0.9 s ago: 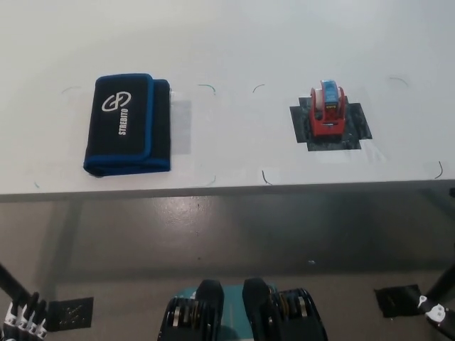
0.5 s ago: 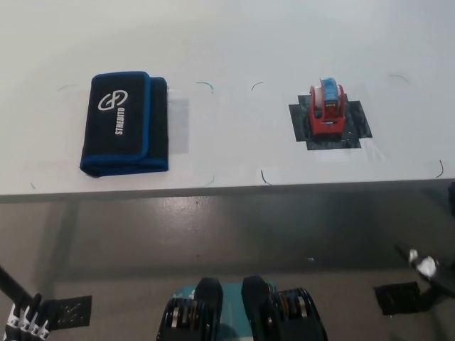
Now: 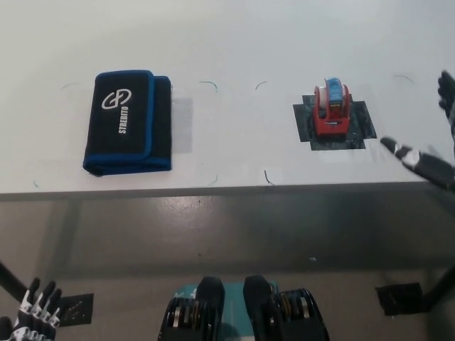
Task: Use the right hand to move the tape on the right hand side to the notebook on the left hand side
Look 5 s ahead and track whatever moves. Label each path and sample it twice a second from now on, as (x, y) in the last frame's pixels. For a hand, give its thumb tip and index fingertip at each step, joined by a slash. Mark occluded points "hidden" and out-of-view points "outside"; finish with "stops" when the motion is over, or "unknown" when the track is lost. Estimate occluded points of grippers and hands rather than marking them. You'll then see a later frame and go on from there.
red tape dispenser: (328, 110) (328, 110) (328, 110) (328, 110) (305, 110) (266, 117) (222, 125) (191, 129) (194, 131) stops
left robot hand: (4, 319)/(37, 279) (18, 318)/(49, 280) (33, 311)/(50, 279) (41, 306)/(53, 276) (51, 304)/(56, 277) (55, 305)/(59, 278) stops
right robot hand: (382, 140)/(444, 71) (378, 104)/(430, 52) (358, 105)/(393, 65) (324, 112)/(358, 75) (282, 120)/(314, 81) (238, 125)/(268, 86) (191, 129)/(218, 87) (161, 131)/(180, 84) (186, 116)/(208, 64) (279, 78)/(306, 20) (346, 168)/(373, 101)

